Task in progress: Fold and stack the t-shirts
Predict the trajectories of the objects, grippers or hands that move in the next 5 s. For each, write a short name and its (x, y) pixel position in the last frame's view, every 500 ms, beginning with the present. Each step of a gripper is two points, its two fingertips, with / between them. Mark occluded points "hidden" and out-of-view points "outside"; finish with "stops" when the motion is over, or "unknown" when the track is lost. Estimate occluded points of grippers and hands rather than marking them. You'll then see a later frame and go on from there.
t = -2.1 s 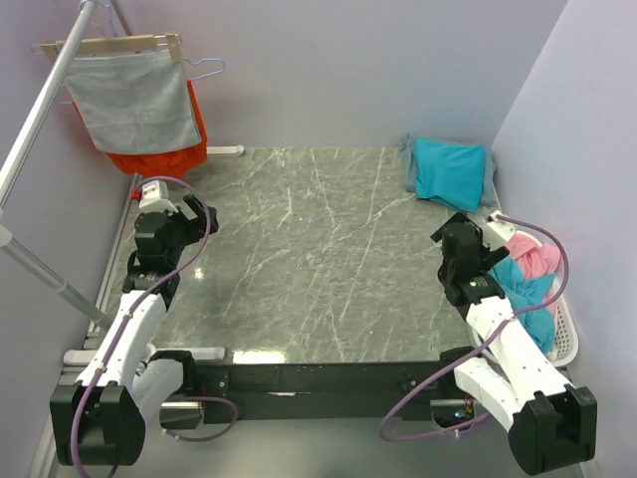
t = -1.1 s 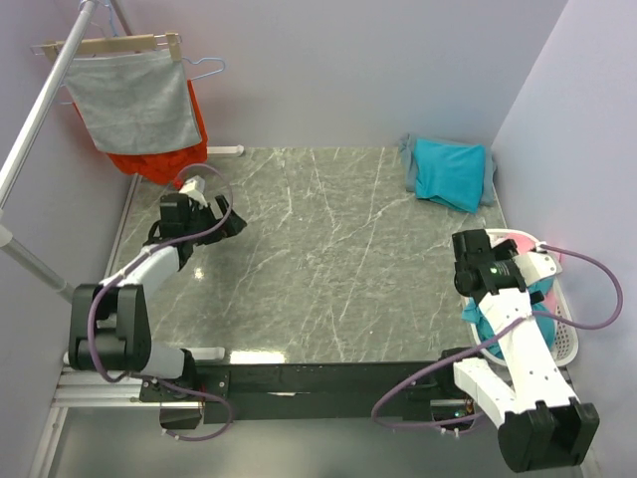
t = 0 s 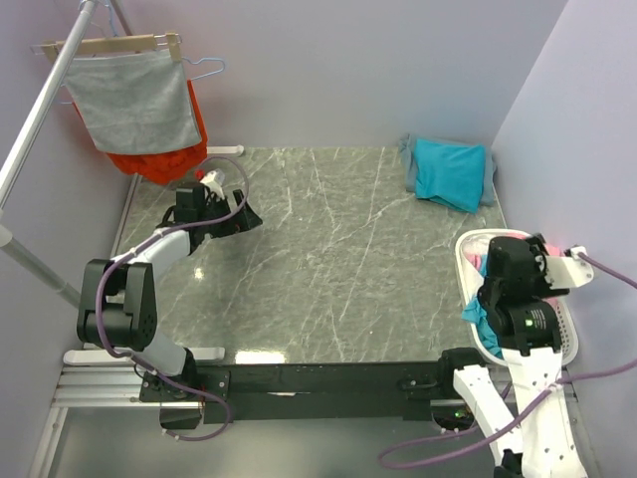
turquoise t-shirt: (514, 307) (514, 307) (513, 307) (511, 306) (506, 297) (465, 254) (396, 235) (340, 267) (340, 267) (336, 264) (319, 253)
robot's left gripper: (237, 227)/(261, 221) (242, 226)/(267, 219) (246, 226)/(271, 220) (246, 227)/(272, 221) (254, 228)/(279, 223) (256, 218)/(283, 214) (256, 214)/(281, 207) (249, 218)/(276, 211) (274, 256)/(302, 251) (295, 256)/(295, 256) (231, 187)/(231, 187)
robot's right gripper: (516, 247)/(529, 274) (493, 283)/(505, 318) (508, 298)/(511, 318) (520, 304)/(520, 304) (518, 261)/(518, 261) (528, 174)/(528, 174) (384, 156)/(384, 156) (333, 203)/(363, 205) (356, 238)/(387, 243) (358, 255)/(384, 259) (379, 263)/(403, 270)

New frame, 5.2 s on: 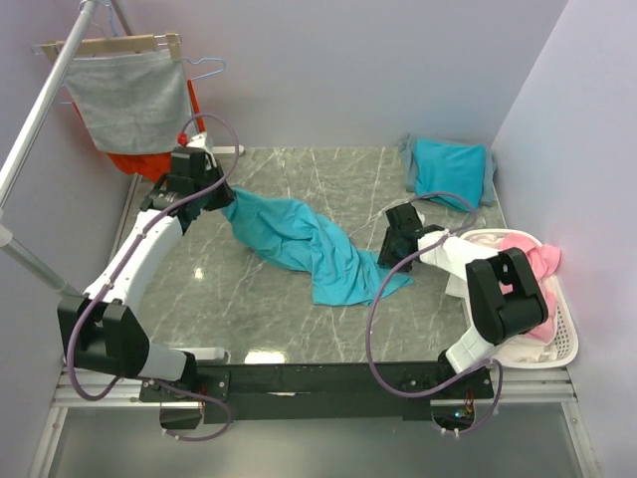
turquoise t-shirt: (313, 249) (313, 232) (309, 217) (318, 207) (355, 200) (390, 205) (365, 274) (346, 285) stops
robot's left gripper: (233, 195)/(233, 195) (224, 199)/(224, 199) (182, 141)/(182, 141) (187, 131)/(187, 131) (229, 100)/(229, 100) (336, 150)/(336, 150) (278, 180)/(302, 168) (261, 203)/(287, 194) (300, 257)/(327, 255) (319, 290)/(346, 293) (336, 300)/(336, 300)
robot's right gripper: (380, 265)/(392, 269) (386, 232)/(386, 232) (439, 154)/(439, 154) (450, 135)/(450, 135) (445, 97)/(445, 97) (383, 143)/(383, 143) (280, 247)/(280, 247) (285, 231)/(309, 220) (344, 201)/(370, 198) (339, 209)/(361, 205) (354, 214)/(354, 214)

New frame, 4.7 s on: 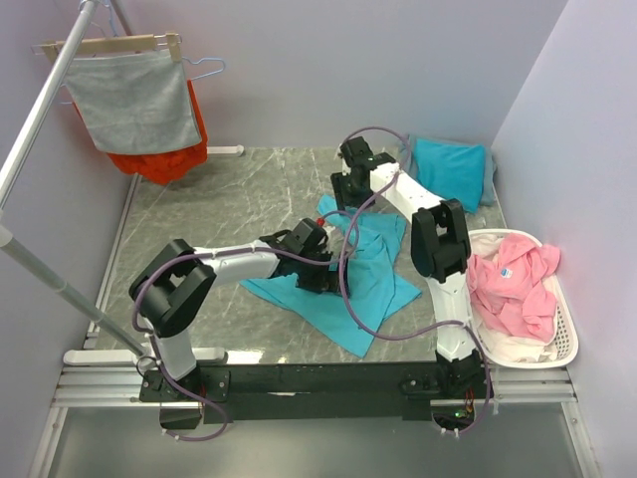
turquoise t-shirt: (344, 283) (348, 284) (323, 256) (328, 238) (351, 251) (345, 269) stops
robot's left gripper: (322, 292)/(349, 296) (331, 295)/(331, 295) (262, 229)/(262, 229) (236, 184)/(236, 184) (231, 184)/(231, 184) (265, 228)/(265, 228) (236, 192)/(264, 181) (274, 254)/(303, 249) (265, 267)/(294, 258) (268, 260)/(294, 252) (282, 245)/(282, 245)
robot's right gripper: (341, 213)/(358, 210) (364, 215)/(364, 215) (400, 203)/(400, 203) (420, 210)/(420, 210) (439, 168)/(439, 168) (358, 178)/(358, 178) (366, 164)/(376, 165) (359, 193)/(387, 196) (351, 213)/(375, 215) (349, 214)/(372, 217) (353, 223)/(374, 225)

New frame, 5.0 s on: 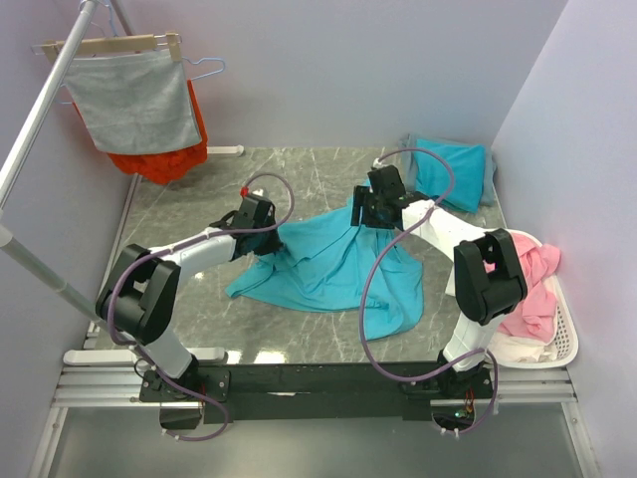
turquoise t-shirt: (340, 267) (333, 262) (320, 258) (308, 260) (306, 264) (306, 265) (306, 265) (306, 265) (317, 253) (319, 249) (311, 252)
robot's left gripper: (282, 247)/(282, 247) (248, 216)/(248, 216) (231, 203)/(231, 203) (208, 211)/(208, 211) (208, 212)/(208, 212) (222, 211)/(222, 211) (222, 211)/(222, 211) (222, 211)/(222, 211) (226, 208)/(226, 208) (217, 200)/(217, 200) (196, 210)/(196, 210)
robot's right gripper: (352, 222)/(374, 224) (359, 227)/(380, 229) (359, 231)/(379, 233) (343, 273)/(362, 273) (371, 255)/(396, 260) (366, 199)/(383, 207) (361, 195)/(376, 201) (364, 205)/(364, 205) (395, 161)/(395, 161) (370, 167)/(370, 167) (368, 184)/(385, 191)

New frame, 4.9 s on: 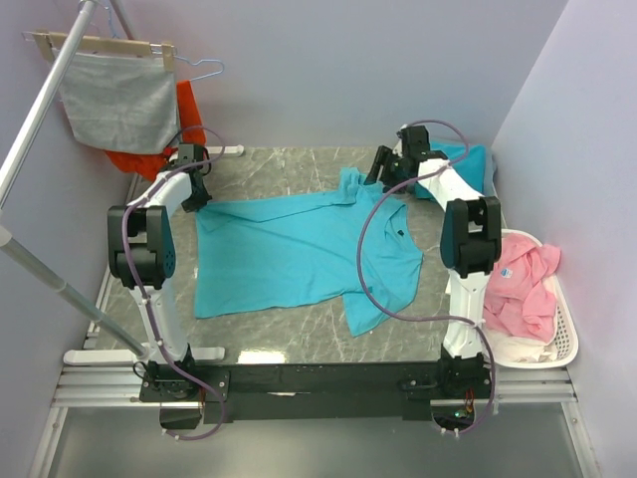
robot's left gripper: (196, 209)/(196, 209) (197, 211)/(197, 211) (183, 216)/(208, 206) (203, 224)/(231, 211) (208, 230)/(229, 218) (202, 231)/(220, 219) (204, 233)/(215, 226) (201, 233)/(216, 223) (200, 233)/(214, 224) (202, 231)/(215, 223) (206, 230)/(213, 225)
robot's right gripper: (366, 183)/(383, 190) (379, 195)/(396, 201) (393, 206)/(408, 213) (380, 201)/(395, 207) (365, 198)/(379, 203) (365, 199)/(379, 203) (365, 199)/(379, 204) (364, 203)/(378, 207) stops

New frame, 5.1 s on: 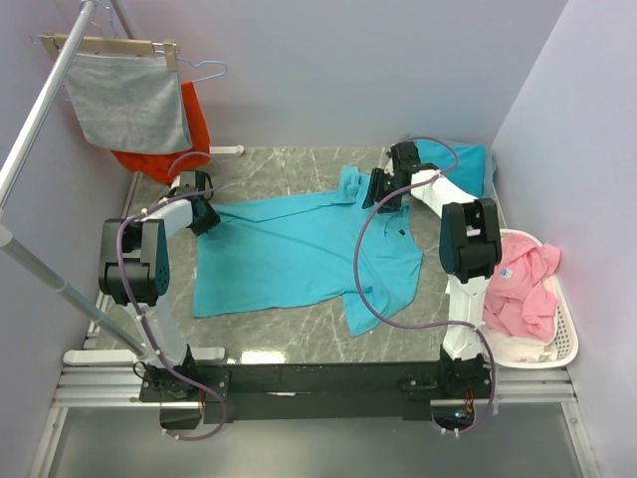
robot's left gripper: (205, 230)/(214, 225) (209, 228)/(209, 228) (193, 227)/(193, 227) (192, 230)/(192, 230) (198, 231)/(198, 231) (202, 228)/(202, 228) stops
robot's right gripper: (364, 207)/(377, 211) (364, 207)/(378, 211) (376, 215)/(390, 219) (377, 216)/(392, 220) (357, 163)/(370, 169) (349, 179)/(361, 185) (345, 186)/(347, 186) (358, 175)/(358, 175) (363, 174)/(365, 174) (353, 178)/(363, 181) (353, 179)/(355, 180)

